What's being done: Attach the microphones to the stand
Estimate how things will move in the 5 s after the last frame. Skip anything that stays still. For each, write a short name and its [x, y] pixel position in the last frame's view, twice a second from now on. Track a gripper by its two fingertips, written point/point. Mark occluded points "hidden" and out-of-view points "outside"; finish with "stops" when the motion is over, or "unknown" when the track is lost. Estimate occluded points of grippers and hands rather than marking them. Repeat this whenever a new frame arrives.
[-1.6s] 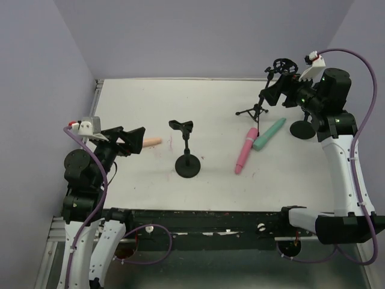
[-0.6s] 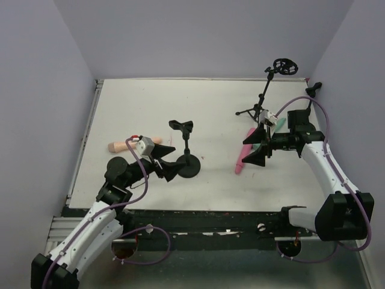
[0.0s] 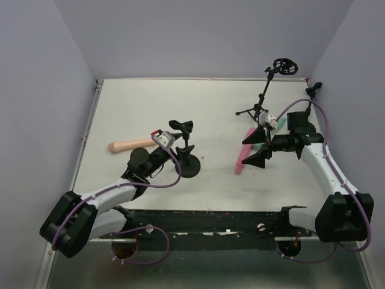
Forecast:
peach microphone: [134, 144] [134, 144] [134, 144] [134, 144] [134, 144] [134, 144] [134, 144] [134, 145] [133, 147] [133, 149] [132, 153]
black round-base stand with clip: [186, 152] [200, 149] [213, 145] [216, 148] stops
robot's left gripper: [183, 134]/[194, 145] [195, 138]/[195, 138] [220, 131]/[220, 131] [217, 130]/[230, 139] [193, 138]/[210, 151] [152, 142]/[166, 132] [141, 150]/[147, 133] [136, 146]/[140, 132] [134, 146]/[137, 138] [132, 153]/[136, 145] [128, 160]/[134, 155]

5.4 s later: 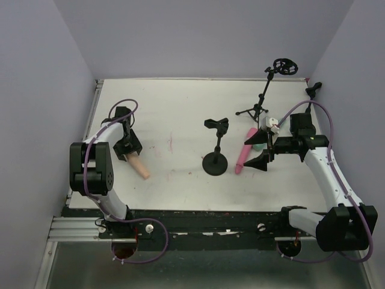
peach microphone: [131, 156] [134, 154] [134, 152] [138, 145] [149, 128] [177, 101] [235, 88] [248, 90] [248, 89] [248, 90] [229, 101]
robot's left gripper: [126, 159]/[138, 154] [128, 155]/[140, 150] [131, 153]/[137, 150] [130, 148]/[137, 145] [148, 124]/[155, 124] [178, 97]/[185, 100] [234, 84]/[242, 88] [247, 84]/[255, 89] [243, 88]/[258, 98] [250, 79]/[260, 88] [252, 83]/[256, 85]
robot's right gripper: [244, 163]/[245, 143] [244, 164]/[245, 144] [245, 164]/[245, 144] [246, 161]/[247, 140] [255, 148]/[259, 124] [252, 133]/[251, 113] [248, 129]/[243, 113] [247, 123]/[243, 114] [245, 122]/[243, 116] stops

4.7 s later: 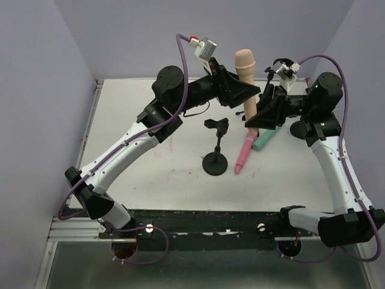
peach microphone: [248, 90] [219, 106] [189, 122] [170, 137] [171, 143] [174, 139] [183, 124] [198, 108] [206, 109] [209, 115] [209, 117]
robot's left gripper: [250, 80]/[259, 87] [249, 84]/[254, 87] [191, 101]/[197, 109] [174, 132]/[180, 139] [174, 136]/[180, 142] [174, 136]/[181, 142] [185, 118]/[191, 125] [202, 102]/[207, 109] [211, 106]/[215, 113] [213, 110]/[217, 117] [214, 112]/[218, 119]
robot's right gripper: [244, 123]/[242, 117] [246, 129]/[240, 114] [241, 108]/[242, 96] [230, 137]/[230, 115] [222, 141]/[221, 120] [218, 139]/[218, 124] [219, 135]/[219, 127] stops

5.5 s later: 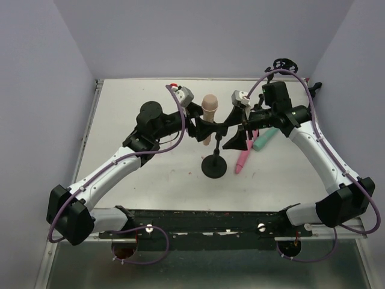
peach microphone: [209, 118] [209, 118] [209, 118] [208, 117] [210, 116] [212, 116] [206, 110] [154, 79] [115, 49] [104, 37] [107, 46]
black round-base stand with clip: [215, 152] [215, 152] [215, 152] [215, 152] [216, 152] [217, 152] [211, 149] [169, 122] [138, 93] [128, 81] [130, 86]
robot's left gripper: [210, 110]/[220, 125] [186, 131]/[199, 147] [198, 150]/[212, 166] [211, 141]/[224, 151] [220, 137]/[230, 144] [220, 138]/[228, 142] [221, 140]/[223, 141] [169, 103]/[170, 104] [132, 78]/[133, 78] [123, 64]/[125, 64] [127, 72]/[129, 72]
robot's right gripper: [223, 146]/[222, 127] [235, 155]/[236, 136] [234, 166]/[237, 148] [234, 164]/[238, 145] [235, 163]/[238, 144] [235, 163]/[238, 144] [234, 163]/[238, 144] [234, 163]/[238, 145] [234, 164]/[238, 146] [234, 166]/[237, 149] [235, 166]/[237, 149]

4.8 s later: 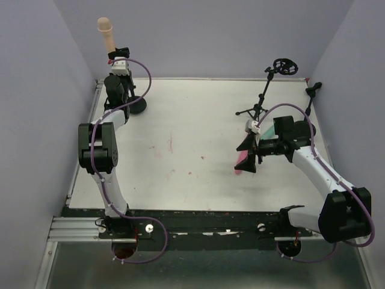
peach microphone: [108, 40] [105, 54] stops
black tripod stand with ring mount: [266, 91] [266, 91] [266, 91] [266, 91] [266, 91] [266, 91] [266, 91] [265, 90] [251, 80] [213, 111] [200, 133]
robot's left gripper: [126, 70]/[128, 70] [121, 76]/[133, 76] [117, 89]/[134, 88] [114, 101]/[135, 102] [141, 131]/[159, 138] [141, 133]/[160, 142] [145, 134]/[163, 142] [148, 135]/[165, 144] [152, 134]/[168, 146] [153, 134]/[169, 147] [159, 138]/[174, 152]
robot's right gripper: [235, 167]/[237, 150] [236, 165]/[239, 148] [239, 164]/[242, 145] [247, 144]/[253, 123] [271, 96]/[291, 91] [264, 96]/[280, 91] [257, 99]/[271, 91] [263, 87]/[265, 86] [252, 71]/[253, 71] [202, 108]/[203, 107] [199, 133]/[199, 131]

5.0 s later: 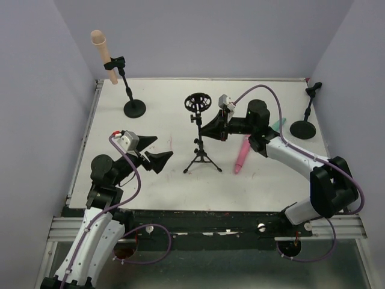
black tripod stand with ring mount: [200, 132] [205, 134] [205, 134] [204, 133] [202, 131] [201, 135] [207, 143] stops
robot's left gripper: [158, 137]/[173, 151] [176, 142]/[189, 158] [188, 135]/[204, 149] [200, 123]/[213, 132] [207, 127]/[208, 128] [211, 134]/[211, 135] [210, 139]/[211, 141] [189, 133]/[201, 150] [164, 142]/[181, 152] [164, 149]/[180, 156] [163, 150]/[179, 156]
robot's right gripper: [199, 132]/[199, 130] [209, 148]/[210, 130] [231, 145]/[234, 126] [231, 147]/[234, 128] [233, 147]/[236, 127] [238, 144]/[242, 126] [242, 142]/[247, 124] [246, 138]/[252, 123] [242, 133]/[253, 130] [235, 150]/[250, 150] [235, 152]/[246, 152]

